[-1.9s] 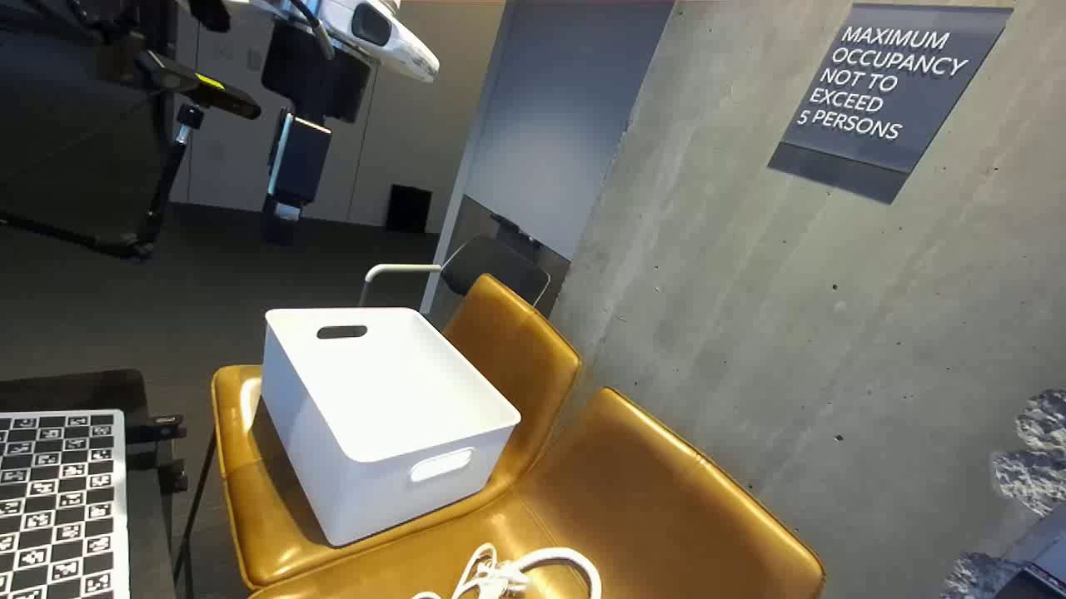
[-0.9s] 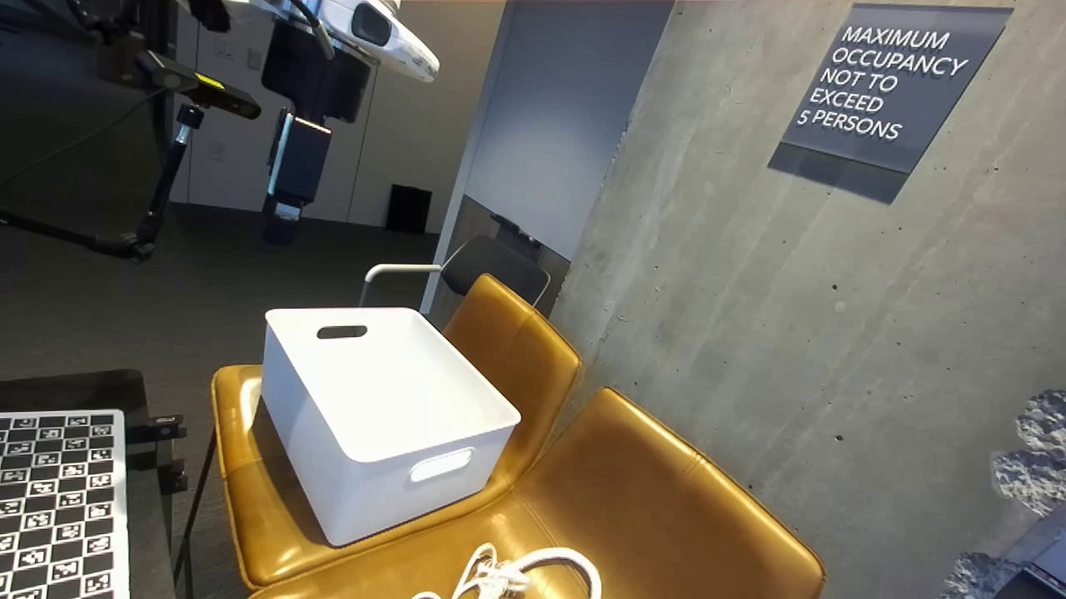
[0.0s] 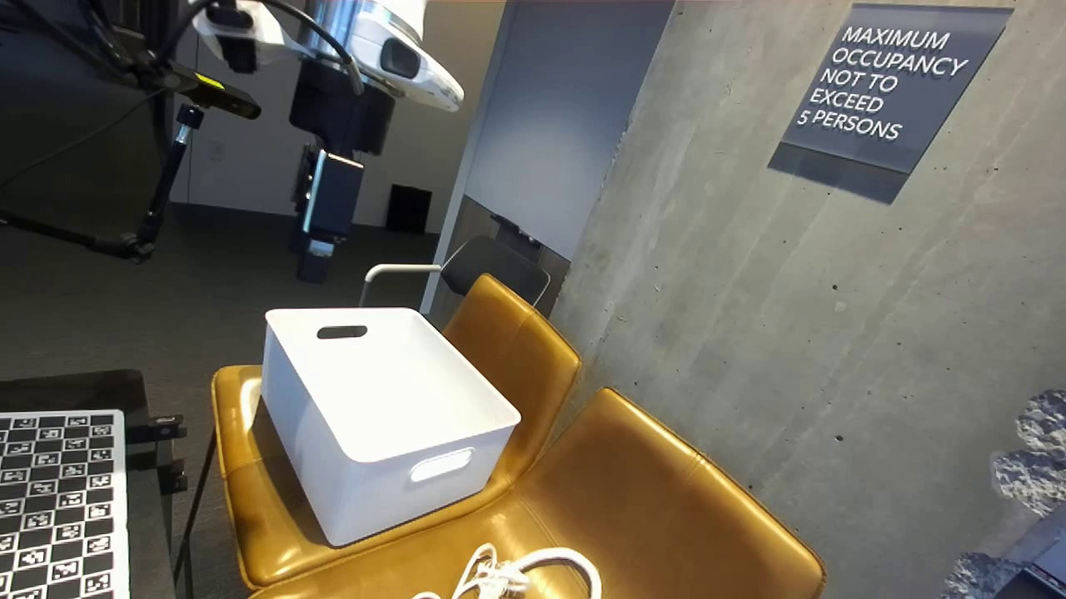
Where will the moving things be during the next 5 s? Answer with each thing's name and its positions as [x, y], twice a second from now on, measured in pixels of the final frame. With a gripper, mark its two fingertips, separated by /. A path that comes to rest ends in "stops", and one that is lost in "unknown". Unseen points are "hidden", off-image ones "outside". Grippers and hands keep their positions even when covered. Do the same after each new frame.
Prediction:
gripper: [313, 282]/[304, 257] [383, 409]/[369, 364] [467, 521]/[440, 459] outside/[529, 558] outside/[561, 563] [631, 593]/[575, 562] outside/[579, 567] outside/[559, 592] outside outside outside

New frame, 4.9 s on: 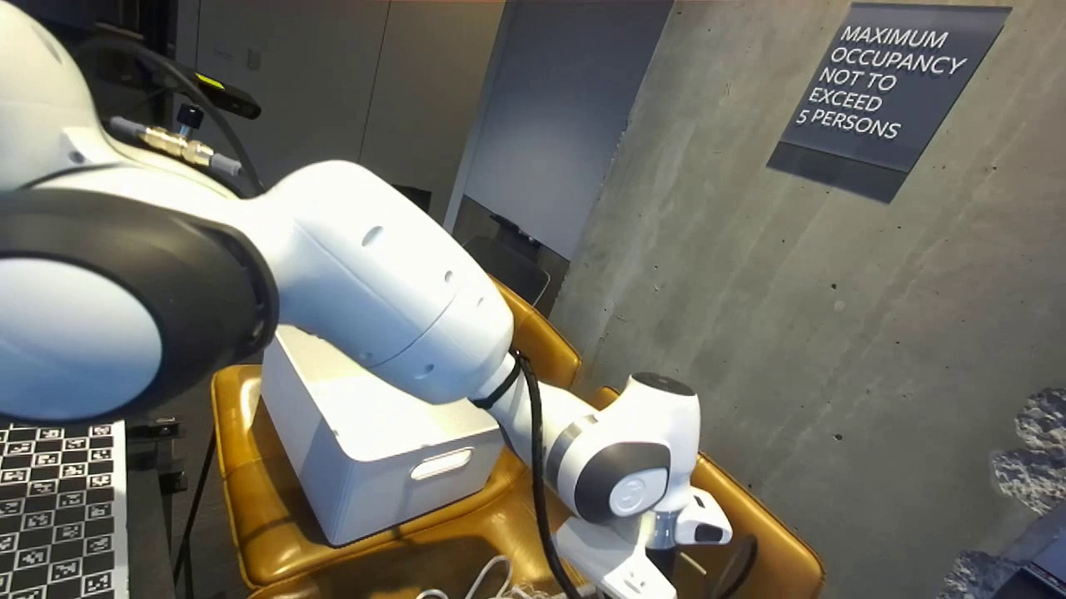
thick white rope with frayed ends: [558, 594] [529, 555] [495, 505] [426, 391] [356, 276] [298, 186] [282, 166] [384, 277] [394, 356] [381, 426] hidden
thin white frayed cord: [495, 584] [496, 572] [495, 561] [488, 561] [480, 562] stops
gripper: outside [627, 545]/[620, 541] [551, 462]/[545, 457] [482, 350]/[477, 346] [411, 218]/[405, 215] [317, 81]/[311, 79] [348, 90]/[343, 89] [451, 217]/[445, 215] [476, 238]/[467, 235] [471, 274]/[441, 259] [468, 401]/[428, 367]

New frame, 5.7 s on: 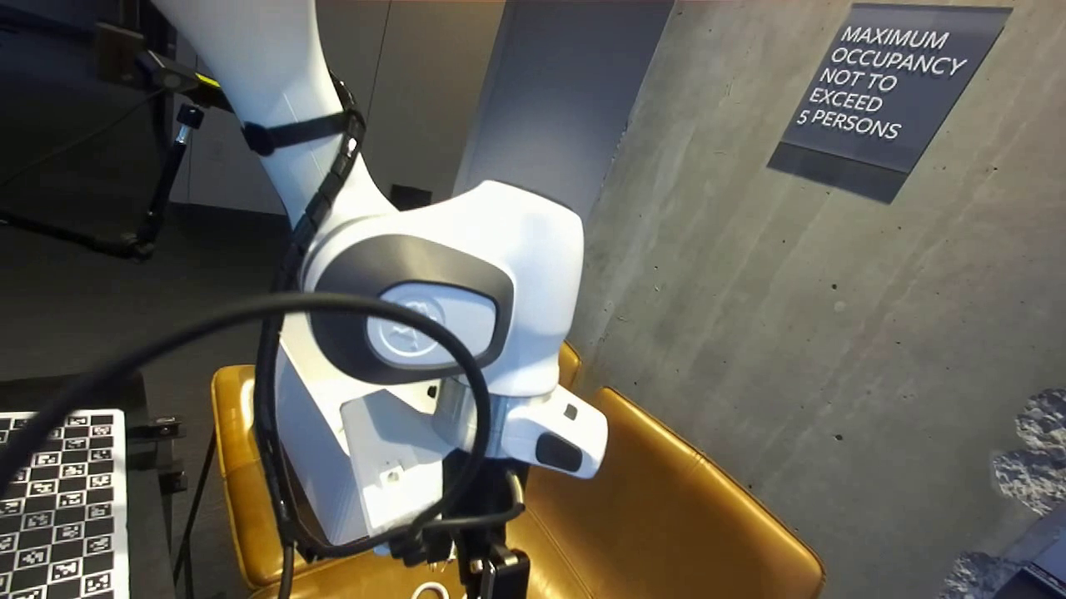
thick white twisted rope: hidden hidden hidden hidden hidden hidden hidden [550, 584] [552, 507] [566, 366] [573, 339]
thin white frayed cord: [475, 562] hidden hidden [475, 562] [474, 563] [472, 566] [473, 565] [475, 564] [487, 566] [508, 571] [508, 571]
thin white looped cord: [431, 592] [431, 592] [431, 592] [431, 592] [431, 592] [432, 592] [434, 590] [437, 588] [451, 553] [467, 474] [470, 451]
gripper: outside/[440, 561] outside outside outside outside outside outside outside [583, 470]/[577, 465] [597, 293]/[591, 292] [634, 219]/[626, 220]

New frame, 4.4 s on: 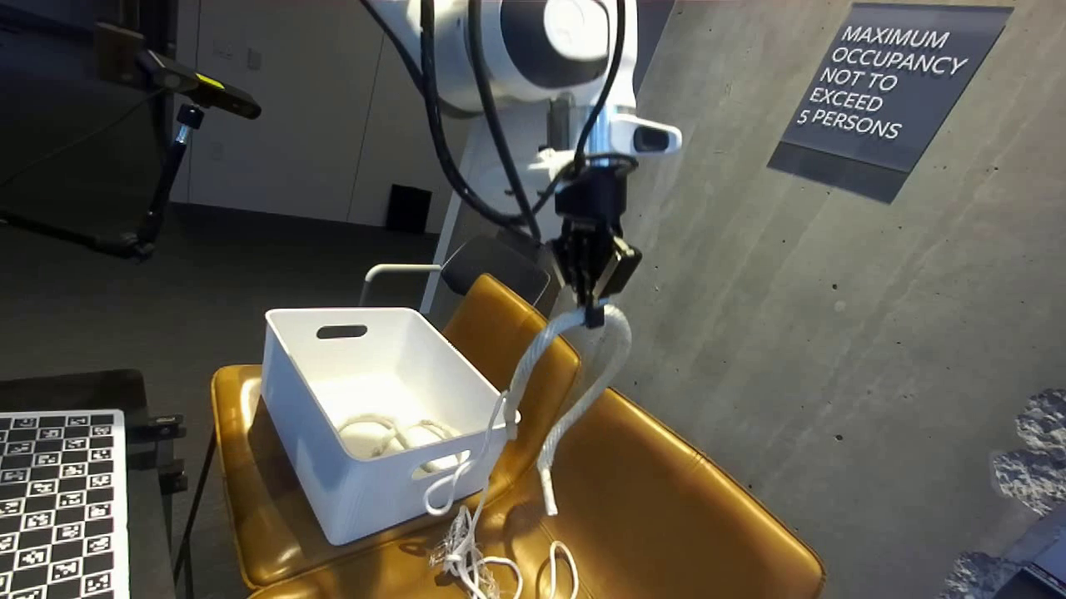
thick white twisted rope: [565, 389] [573, 294] [571, 519] [536, 576] [544, 556] [550, 497] [530, 380] [480, 399] [430, 418] [390, 433] [390, 433]
thin white looped cord: [466, 491] [471, 423] [465, 561] stops
gripper: [596, 329]/[590, 327] [619, 198]/[611, 199] [629, 454]/[619, 451] [562, 575]/[554, 571] [586, 528]/[578, 524] [595, 455]/[588, 452] [548, 281]/[543, 281] [469, 230]/[465, 231] [442, 267]/[437, 267] [451, 319]/[431, 312] [495, 413]/[462, 386]

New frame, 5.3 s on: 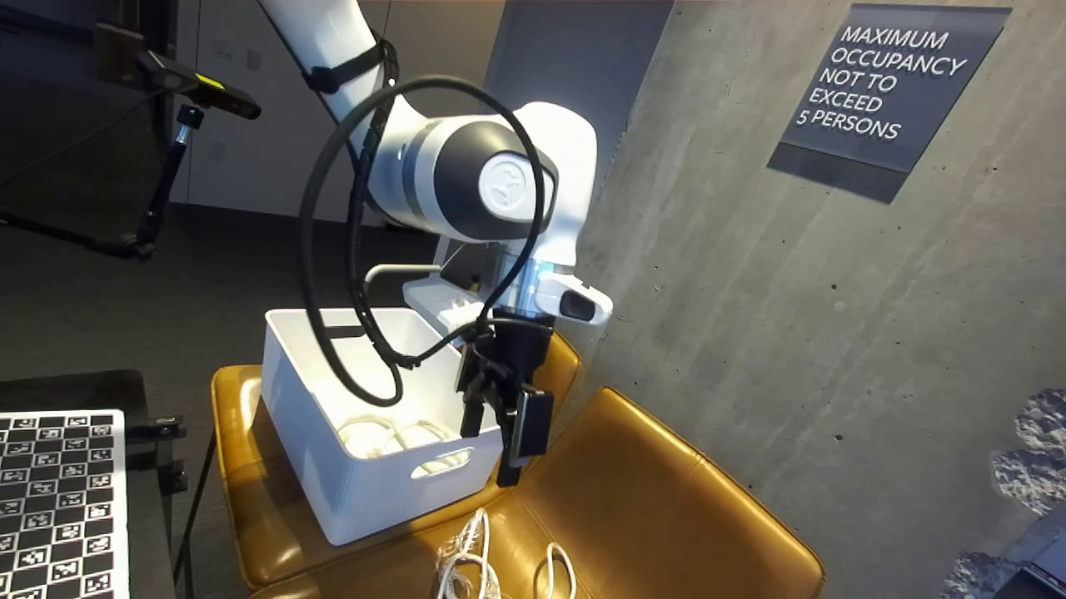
thin white frayed cord: [508, 571] [508, 571] [508, 571] [508, 571] [508, 571] [508, 572] [508, 574] [521, 575] [558, 542] [536, 434] [492, 334]
gripper: [508, 482]/[472, 439] [556, 535]/[517, 478] [590, 585]/[548, 529] outside/[542, 566] outside/[523, 594] outside outside outside [597, 551]/[593, 547] [586, 437]/[582, 434] [531, 329]/[527, 327]

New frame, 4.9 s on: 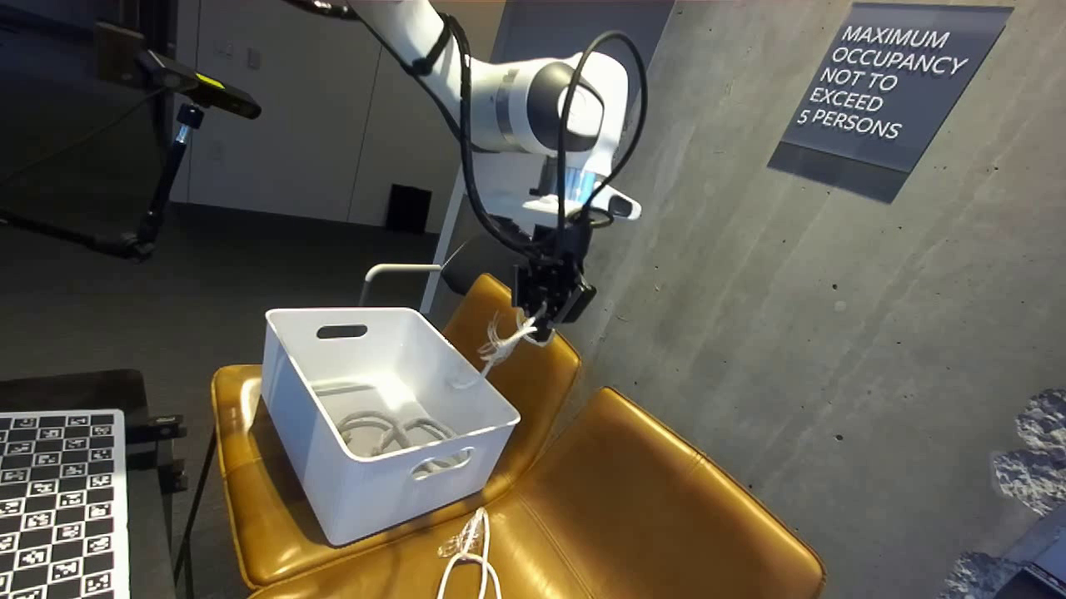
thin white frayed cord: [506, 341] [400, 288] [382, 353] [371, 426] [370, 431] hidden hidden [368, 429] stops
gripper: [542, 342]/[538, 340] [446, 278]/[441, 276] [373, 318]/[348, 308] [390, 363]/[342, 342] [439, 465]/[384, 429] [460, 559]/[405, 510] [521, 568]/[466, 526] [527, 542]/[480, 506] [535, 517]/[492, 481] [511, 544]/[471, 505] [494, 550]/[475, 530]

